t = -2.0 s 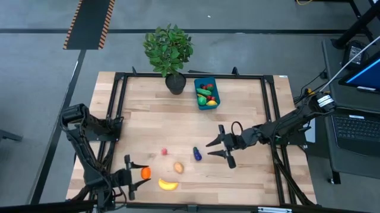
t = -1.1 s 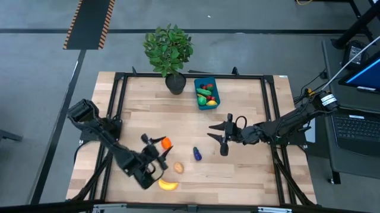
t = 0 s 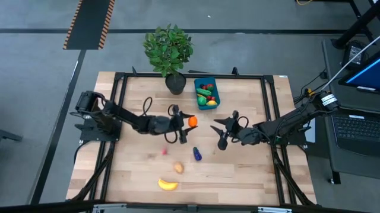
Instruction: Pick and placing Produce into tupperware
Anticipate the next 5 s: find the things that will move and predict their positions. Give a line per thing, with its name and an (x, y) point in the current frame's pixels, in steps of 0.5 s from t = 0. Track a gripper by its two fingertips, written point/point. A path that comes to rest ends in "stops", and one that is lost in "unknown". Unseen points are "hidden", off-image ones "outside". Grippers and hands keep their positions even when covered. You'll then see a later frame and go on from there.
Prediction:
orange fruit: (192, 121) (194, 109) (199, 101) (202, 95) (201, 94) (202, 96) (207, 96) (207, 98) (207, 99) hidden hidden
robot's left gripper: (195, 117)/(197, 126) (197, 103)/(199, 111) (200, 98)/(202, 106) (205, 92)/(206, 99) (203, 90)/(204, 98) (204, 91)/(205, 100) (209, 92)/(210, 100) (207, 94)/(208, 103) (209, 91)/(210, 103) (212, 97)/(212, 110) (207, 111)/(208, 124)
robot's right gripper: (211, 126)/(213, 120) (216, 120)/(219, 114) (230, 116)/(232, 111) (231, 115)/(234, 110) (231, 116)/(234, 110) (231, 117)/(233, 111) (231, 119)/(233, 113) (231, 119)/(232, 113) (231, 120)/(232, 114) (230, 120)/(232, 115) (230, 124)/(231, 119)

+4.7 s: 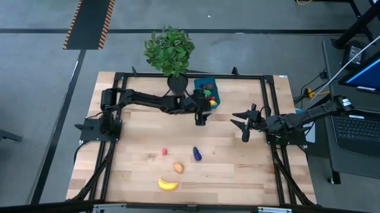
robot's left gripper: (210, 100)/(211, 113) (198, 115)/(198, 129) (177, 126)/(177, 140) (170, 128)/(170, 142) (162, 129)/(162, 142) stops
robot's right gripper: (230, 120)/(232, 115) (230, 127)/(230, 121) (226, 132)/(226, 126) (212, 141)/(211, 135) (205, 145)/(207, 140) (197, 154)/(201, 149) (189, 162)/(193, 157) (189, 152)/(194, 148) (194, 153)/(199, 150) (194, 156)/(199, 152) (193, 157)/(198, 153)

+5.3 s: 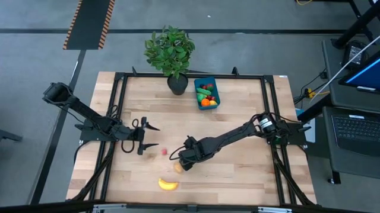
purple eggplant: hidden hidden hidden hidden hidden hidden hidden (201, 162) (196, 154) (188, 141) (180, 128)
robot's right gripper: (192, 157)/(197, 154) (193, 158)/(198, 154) (194, 157)/(198, 154) (195, 157)/(198, 153) (195, 145)/(198, 141) (201, 142)/(205, 139) (200, 154)/(204, 151) (197, 159)/(200, 156) (194, 158)/(197, 155) (186, 143)/(190, 140) (177, 127)/(180, 124)

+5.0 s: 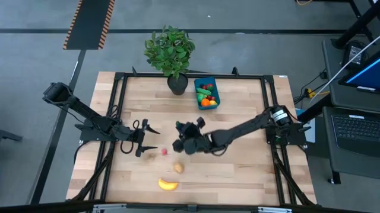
purple eggplant: (180, 128) (193, 111) (206, 107) (214, 106) (213, 97) (211, 91) (209, 91) (207, 93) stops
robot's left gripper: (160, 135)/(158, 147) (160, 135)/(158, 147) (161, 132)/(159, 145) (161, 130)/(159, 143) (161, 130)/(159, 143) (161, 129)/(160, 142) (161, 125)/(161, 138) (161, 125)/(161, 137) (161, 125)/(161, 137) (161, 121)/(162, 134) (160, 126)/(159, 140)
robot's right gripper: (177, 127)/(180, 124) (186, 108)/(189, 105) (201, 104)/(204, 101) (209, 105)/(212, 103) (209, 97)/(211, 94) (209, 93)/(211, 90) (209, 94)/(212, 91) (209, 97)/(211, 94) (206, 97)/(211, 92) (206, 92)/(212, 86) (203, 122)/(205, 114)

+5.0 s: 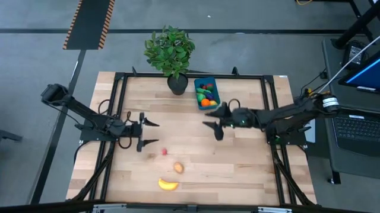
small pink fruit: (164, 151) (164, 151) (164, 151) (164, 151) (164, 151) (164, 151) (164, 151) (164, 151) (165, 152) (172, 148) (186, 140)
robot's left gripper: (160, 126)/(159, 140) (160, 128)/(158, 142) (159, 131)/(157, 144) (156, 137)/(154, 150) (160, 144)/(157, 156) (164, 147)/(161, 159) (165, 146)/(163, 155) (166, 148)/(165, 156) (166, 151)/(165, 154) (173, 149)/(173, 152) (184, 136)/(184, 138)
robot's right gripper: (203, 122)/(205, 114) (205, 138)/(205, 129) (203, 140)/(204, 132) (203, 140)/(203, 132) (203, 140)/(203, 132) (203, 140)/(203, 132) (203, 140)/(203, 132) (203, 140)/(203, 132) (203, 140)/(204, 132) (204, 138)/(205, 129) (223, 137)/(222, 128)

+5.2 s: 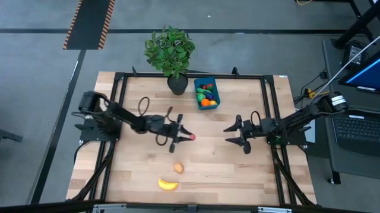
small pink fruit: (192, 137) (204, 127) (211, 112) (212, 107) (211, 101) (210, 99) hidden hidden hidden hidden hidden
robot's left gripper: (194, 136)/(193, 139) (205, 127)/(205, 130) (212, 111)/(213, 113) (212, 105)/(213, 107) (211, 100)/(212, 102) (209, 99)/(210, 101) (208, 96)/(209, 98) (206, 93)/(207, 94) (207, 91)/(209, 95) (207, 91)/(209, 95) (214, 102)/(216, 107)
robot's right gripper: (225, 140)/(223, 131) (227, 142)/(225, 133) (226, 137)/(224, 128) (224, 132)/(224, 124) stops

